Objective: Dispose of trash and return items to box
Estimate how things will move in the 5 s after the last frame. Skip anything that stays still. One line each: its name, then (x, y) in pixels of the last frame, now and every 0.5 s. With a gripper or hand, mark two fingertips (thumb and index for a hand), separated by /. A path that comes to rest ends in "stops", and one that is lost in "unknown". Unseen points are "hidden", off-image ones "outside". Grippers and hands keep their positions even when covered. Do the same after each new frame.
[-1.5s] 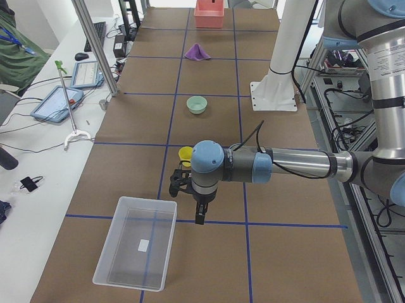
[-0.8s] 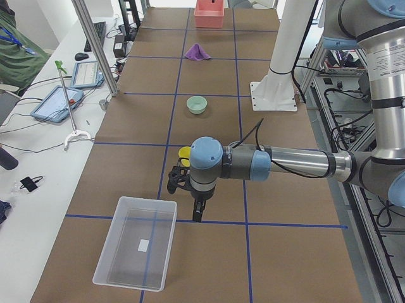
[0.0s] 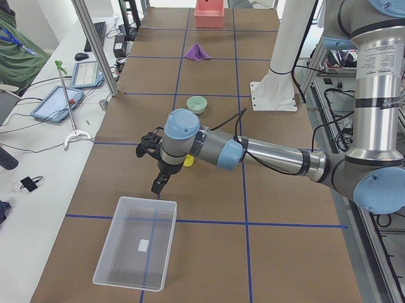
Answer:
yellow cup: (187, 157) (187, 157) (187, 157) (187, 157) (187, 157) (187, 157) (181, 158) (169, 169) (147, 197) (141, 217) (151, 223)
left gripper: (155, 194)/(158, 191) (162, 187)/(164, 184) (169, 180)/(171, 176) (175, 175)/(176, 171) (178, 170)/(180, 166) (182, 166)/(183, 162) (174, 169)/(176, 166) (160, 181)/(161, 179) (132, 210)/(134, 207) (124, 231)/(126, 228) (135, 235)/(137, 233)
hand on the left: outside outside (15, 40)/(29, 47) (17, 41)/(30, 47) (21, 42)/(31, 48) (24, 43)/(32, 48) stops

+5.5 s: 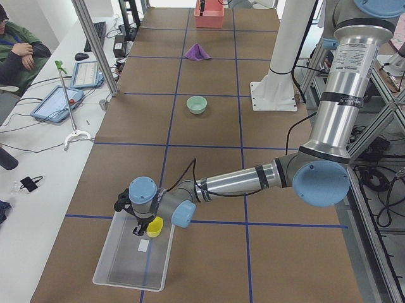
pale green bowl: (197, 105) (197, 105) (197, 105) (197, 105) (197, 105) (196, 104) (195, 99) (180, 115) (157, 144) (141, 187) (128, 237)
left gripper: (137, 235)/(140, 232) (130, 216)/(134, 211) (155, 167)/(157, 163) (173, 144)/(174, 140) (189, 128)/(190, 125) (199, 115)/(200, 112) (198, 110)/(198, 108) (179, 127)/(181, 125) (151, 158)/(153, 155) (132, 204)/(134, 202) (116, 258)/(118, 254)

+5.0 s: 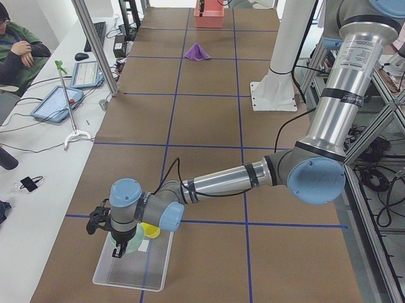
pale green bowl: (128, 237) (128, 247) (128, 257) (128, 266) stops
left gripper: (116, 258)/(118, 254) (116, 260)/(118, 256) (115, 263)/(118, 258) (114, 265)/(117, 259) (135, 232)/(138, 227) (155, 213)/(157, 208) (169, 207)/(171, 202) stops
right gripper: (201, 17)/(201, 16) (200, 17)/(201, 16) (200, 17)/(201, 15) (200, 16)/(201, 15) (199, 17)/(200, 16) (196, 25)/(197, 24) (192, 37)/(193, 36) (192, 46)/(193, 44) (194, 47)/(195, 45) stops

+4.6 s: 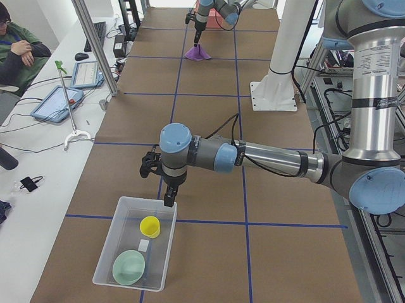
purple cloth: (197, 53) (197, 53) (196, 48) (195, 34) (194, 20) (195, 10) (200, 12) (205, 13) stops
left gripper: (168, 207)/(170, 202) (168, 207)/(170, 202) (170, 208)/(172, 203) (176, 209)/(178, 204) (182, 210)/(183, 206) (187, 212)/(188, 207) (188, 212)/(189, 208) (189, 213)/(190, 209) (190, 214)/(191, 209) stops

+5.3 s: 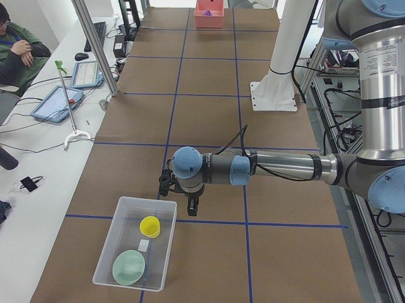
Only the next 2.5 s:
left gripper: (192, 216)/(193, 211) (190, 220)/(191, 215) (190, 222)/(191, 217) (191, 224)/(192, 219) stops

